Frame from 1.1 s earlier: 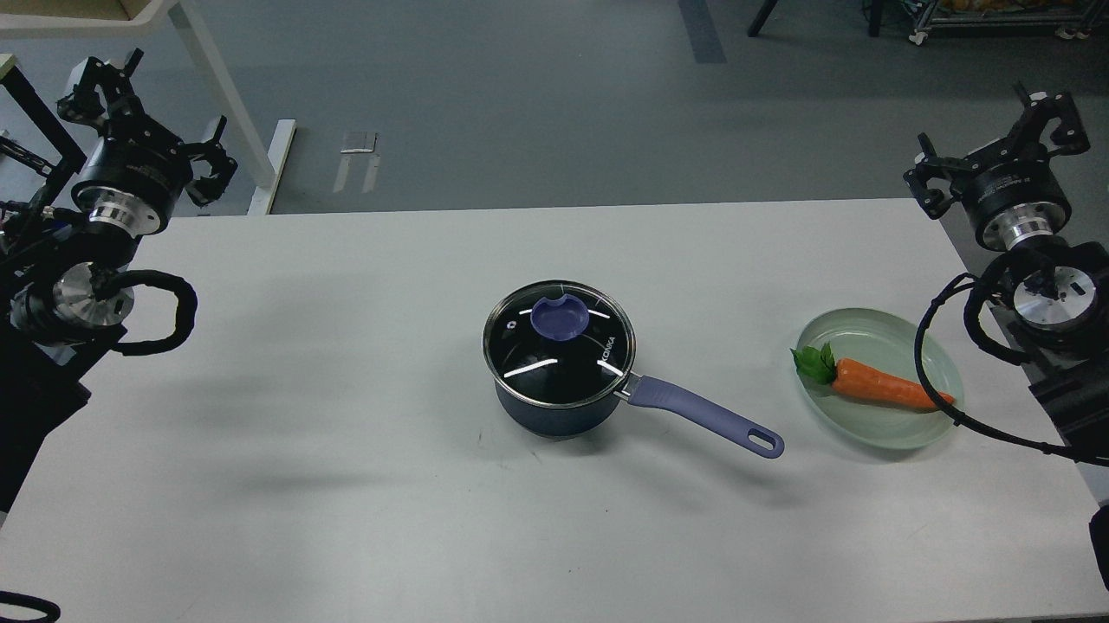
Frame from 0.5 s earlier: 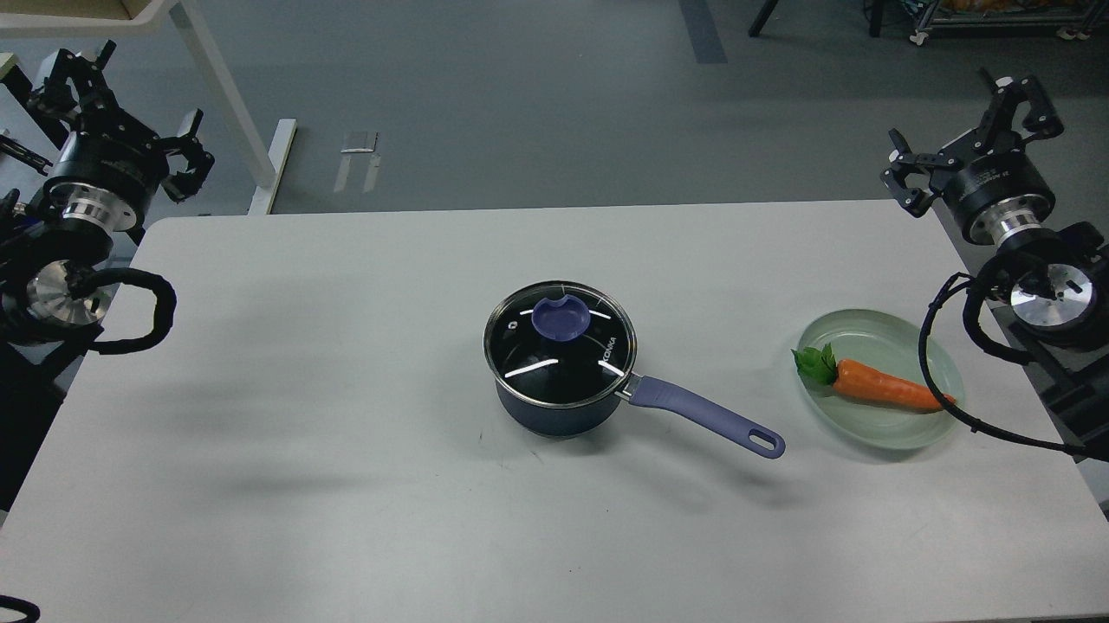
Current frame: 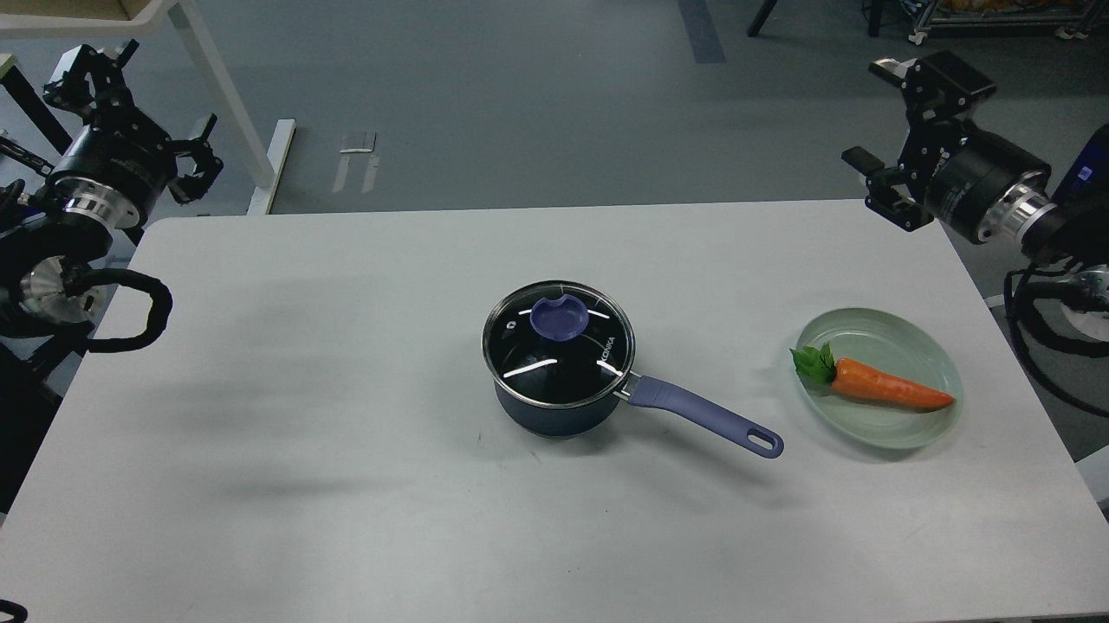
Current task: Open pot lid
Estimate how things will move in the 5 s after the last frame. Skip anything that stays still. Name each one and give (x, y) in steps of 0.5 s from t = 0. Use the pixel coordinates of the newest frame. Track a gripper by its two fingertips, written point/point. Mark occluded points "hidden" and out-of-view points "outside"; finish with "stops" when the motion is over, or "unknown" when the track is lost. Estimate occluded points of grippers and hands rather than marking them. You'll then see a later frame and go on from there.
robot's left gripper: (136, 48)/(208, 115) (205, 43)/(264, 115) (209, 35)/(266, 109) (196, 25)/(255, 101) (188, 17)/(248, 94) (243, 12)/(288, 93) (468, 101)/(438, 132) (602, 305)/(563, 251) (593, 335)/(558, 279) (586, 336)/(562, 297) (585, 325)/(566, 296)
robot's right gripper: (881, 62)/(853, 144) (748, 231)/(796, 241) (680, 379)/(717, 336) (679, 421)/(702, 383) (671, 424)/(684, 402) (675, 423)/(683, 410) (677, 419)/(685, 406) (677, 417)/(685, 404) stops

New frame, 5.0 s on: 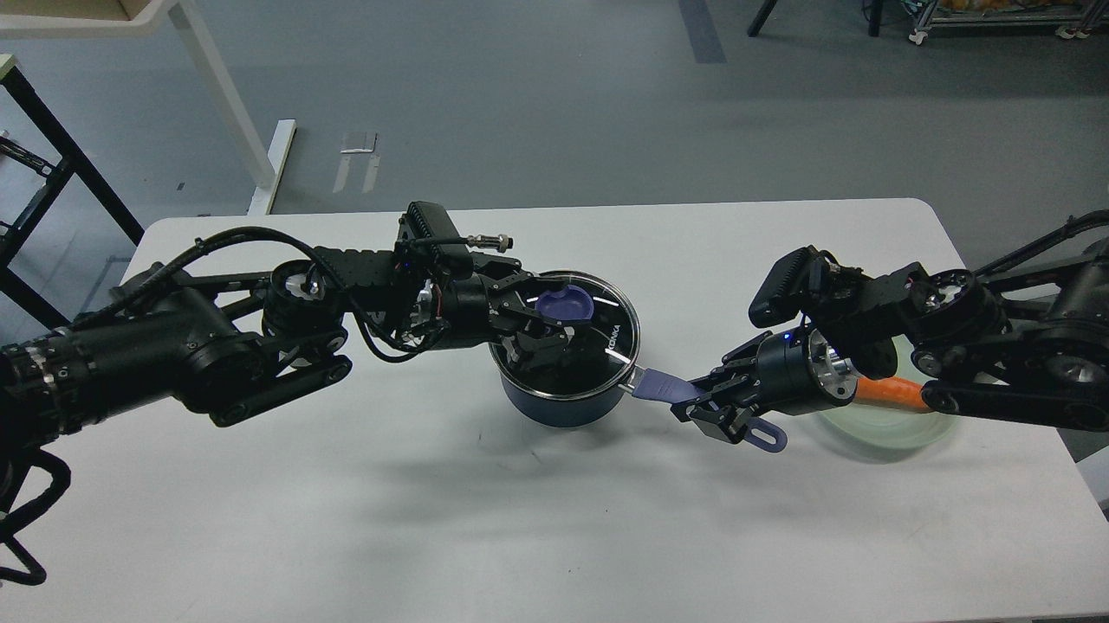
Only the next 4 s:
glass lid with blue knob: (565, 334) (437, 269) (315, 326) (284, 364) (281, 374) stops
robot's left gripper: (584, 325)/(566, 296) (457, 253)/(435, 227) (311, 326)/(287, 305) (301, 364)/(267, 335) (302, 351)/(255, 315) (271, 174)/(218, 183) (237, 31)/(236, 97) (199, 9)/(247, 86) (200, 66)/(268, 126)
robot's right gripper: (679, 409)/(688, 396) (681, 410)/(690, 397) (680, 408)/(688, 395) (684, 410)/(693, 397) (672, 414)/(701, 376) (670, 280)/(719, 257) outside outside/(864, 23) (917, 19)/(835, 79)

